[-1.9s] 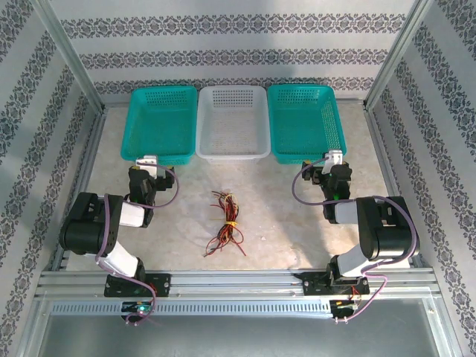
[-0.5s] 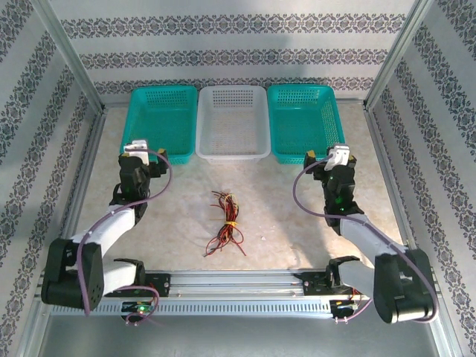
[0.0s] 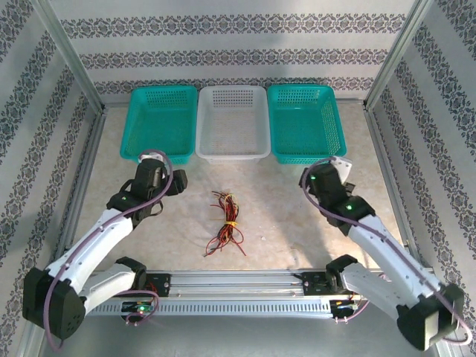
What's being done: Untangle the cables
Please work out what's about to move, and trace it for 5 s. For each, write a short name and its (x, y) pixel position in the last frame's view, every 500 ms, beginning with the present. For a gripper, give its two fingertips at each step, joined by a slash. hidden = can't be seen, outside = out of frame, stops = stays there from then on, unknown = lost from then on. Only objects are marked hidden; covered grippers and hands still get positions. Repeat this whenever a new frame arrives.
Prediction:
red and black cable bundle: (227, 222) (227, 222) (227, 222) (226, 219) (222, 204) (214, 186) (213, 194) (210, 194) (208, 190) (208, 185) (221, 189)
yellow cable: (231, 224) (231, 224) (231, 224) (229, 221) (224, 206) (216, 187) (213, 195) (210, 194) (209, 192) (207, 181) (220, 186)
yellow cable: (230, 208) (230, 208) hidden hidden hidden (218, 170) (212, 176) (209, 174) (210, 170) (201, 164) (212, 167)
robot's left gripper: (162, 178)/(181, 175) (166, 178)/(183, 171) (173, 183)/(188, 176) (174, 184)/(189, 176) (183, 188)/(202, 178) (200, 171)/(216, 170) (195, 164)/(210, 166) (208, 168)/(217, 169) (215, 169)/(216, 169) (199, 163)/(201, 162) (211, 167)/(212, 166)
robot's right gripper: (311, 173)/(338, 183) (241, 192)/(270, 190) (218, 222)/(244, 219) (224, 225)/(238, 225) (231, 221)/(232, 221) (222, 190)/(222, 189) (221, 196)/(221, 195) (217, 195)/(218, 195) (215, 194)/(220, 190) (261, 169)/(291, 169) (258, 179)/(274, 181)

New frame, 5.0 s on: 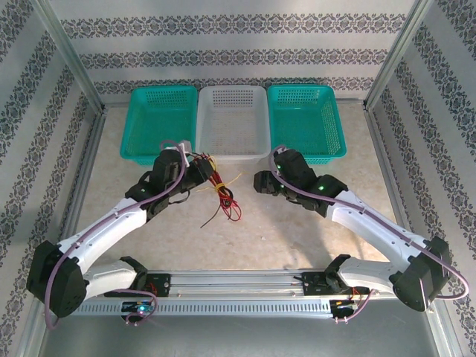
red and black cable bundle: (221, 189) (225, 188) (230, 187) (233, 185) (233, 181) (234, 178) (234, 177) (233, 178) (231, 179) (234, 181) (238, 169)
yellow cable: (220, 186) (226, 185) (231, 185) (234, 183) (234, 178) (234, 175) (234, 174) (233, 175) (231, 176) (234, 178) (239, 166)
yellow cable: (212, 167) (218, 165) (223, 164) (227, 161) (226, 155) (225, 151) (225, 150) (223, 150) (221, 152) (225, 154) (229, 143)
robot's left gripper: (210, 166)/(212, 165) (218, 163)/(220, 162) (221, 165)/(222, 164) (226, 160)/(227, 160) (226, 151)/(226, 150) (223, 150)/(223, 150) (224, 148)/(224, 147) (222, 148)/(222, 148) (220, 151)/(221, 151) (225, 152)/(225, 152) (228, 142)/(228, 142)
robot's right gripper: (259, 179)/(275, 180) (263, 179)/(273, 180) (262, 176)/(270, 177) (252, 170)/(259, 171) (246, 163)/(253, 165) (249, 162)/(258, 164) (251, 158)/(258, 160) (249, 157)/(259, 158) (246, 167)/(255, 162) (250, 166)/(250, 166) (255, 148)/(255, 148)

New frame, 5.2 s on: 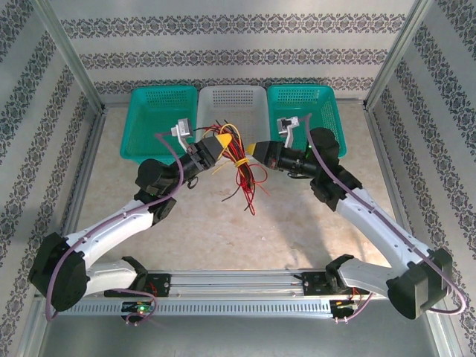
red and black cable bundle: (240, 164) (222, 154) (203, 145) (201, 147) (203, 153) (207, 160) (219, 163) (206, 143) (183, 132) (183, 141) (199, 151)
yellow cable: (240, 161) (222, 153) (203, 145) (201, 148) (202, 153) (205, 158) (217, 158) (205, 141) (184, 133) (185, 139) (203, 143)
yellow cable: (230, 138) (205, 132) (180, 125) (178, 129) (181, 137) (186, 144) (198, 141) (183, 122) (159, 117) (159, 129) (176, 135)
robot's left gripper: (230, 136)/(230, 136) (208, 109)/(208, 109) (178, 117)/(179, 116) (166, 138)/(168, 137) (168, 144)/(169, 143) (184, 144)/(186, 144) (203, 143)/(204, 144) (189, 118)/(189, 118) (153, 112)/(154, 111) (154, 130)/(155, 129) (189, 141)/(190, 141)
robot's right gripper: (248, 148)/(248, 148) (236, 157)/(236, 157) (223, 172)/(223, 172) (218, 165)/(218, 165) (216, 156)/(216, 156) (219, 131)/(219, 131) (246, 122)/(247, 122) (222, 150)/(223, 150) (195, 169)/(195, 169) (199, 142)/(199, 142) (248, 96)/(248, 96)

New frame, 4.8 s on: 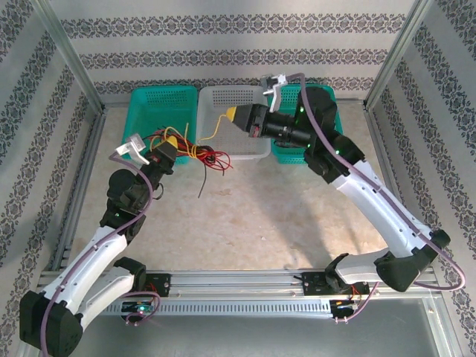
red and black cable bundle: (194, 152) (207, 149) (205, 145) (182, 139) (172, 141) (182, 164) (206, 198) (226, 218) stops
yellow cable: (197, 144) (211, 141) (205, 142) (187, 147) (209, 139) (263, 115) (292, 115) (272, 131) (252, 145) (240, 145) (228, 146)
yellow cable: (170, 138) (185, 132) (182, 125) (158, 123) (146, 133) (165, 156) (201, 189) (240, 205) stops
robot's left gripper: (171, 138)/(172, 138) (196, 134)/(197, 135) (184, 123)/(184, 123) (158, 121)/(159, 121) (144, 136)/(145, 135) (136, 152)/(137, 151) (188, 179)/(189, 178) (198, 178)/(218, 176) (207, 145)/(218, 149) (227, 148)/(234, 147) (227, 145)/(231, 140)
robot's right gripper: (228, 112)/(228, 112) (254, 102)/(254, 103) (222, 149)/(222, 149) (210, 174)/(210, 174) (277, 128)/(277, 128) (360, 101)/(360, 101) (344, 102)/(344, 103) (324, 108)/(325, 108) (295, 117)/(295, 118) (262, 126)/(262, 126) (247, 131)/(248, 131)

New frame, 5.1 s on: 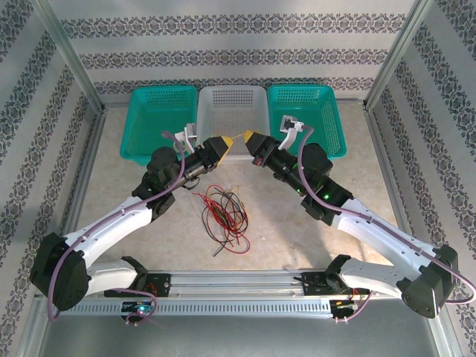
yellow cable: (226, 146) (220, 137) (222, 113) (252, 171) (255, 183) (258, 194) (260, 197) (253, 159) (187, 103) (168, 100) (165, 111)
robot's left gripper: (228, 146)/(231, 140) (223, 136)/(225, 132) (227, 123)/(227, 123) (208, 113)/(208, 113) (198, 137)/(205, 134) (249, 189)/(264, 190) (266, 192)/(267, 193) (269, 172)/(269, 172) (185, 103)/(185, 103) (157, 91)/(157, 91) (150, 106)/(169, 106)
robot's right gripper: (246, 133)/(246, 133) (240, 137)/(240, 137) (247, 150)/(249, 150) (304, 150)/(319, 155) (296, 157)/(309, 163) (303, 169)/(317, 176) (307, 170)/(320, 178) (310, 161)/(322, 168) (296, 158)/(307, 164) (272, 158)/(283, 162) (272, 158)/(283, 162)

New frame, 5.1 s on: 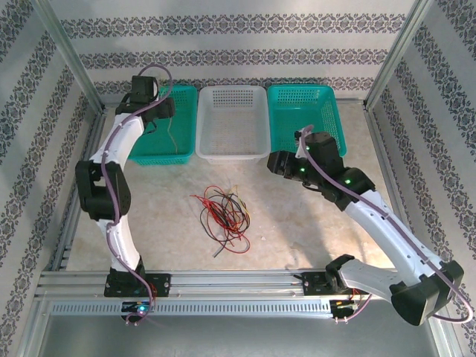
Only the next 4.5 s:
red and black cable bundle: (225, 218) (225, 218) (225, 218) (233, 207) stops
yellow cable: (239, 205) (240, 205) (241, 207) (241, 182) (239, 163) (236, 150) (236, 151) (237, 147) (235, 148) (231, 148)
robot's left gripper: (150, 108)/(168, 106) (167, 129)/(178, 124) (200, 180)/(213, 178) (210, 194)/(217, 193) (212, 195)/(216, 194) (203, 163)/(219, 166) (193, 156)/(212, 164) (214, 145)/(227, 154) (209, 142)/(222, 150) (231, 149)/(234, 150)
robot's right gripper: (269, 160)/(281, 163) (242, 186)/(255, 185) (239, 205)/(244, 204) (242, 181)/(242, 181) (250, 153)/(250, 153) (252, 151)/(252, 151) (255, 152)/(255, 151) (253, 150)/(253, 150) (250, 151)/(250, 151) (243, 151)/(244, 151)

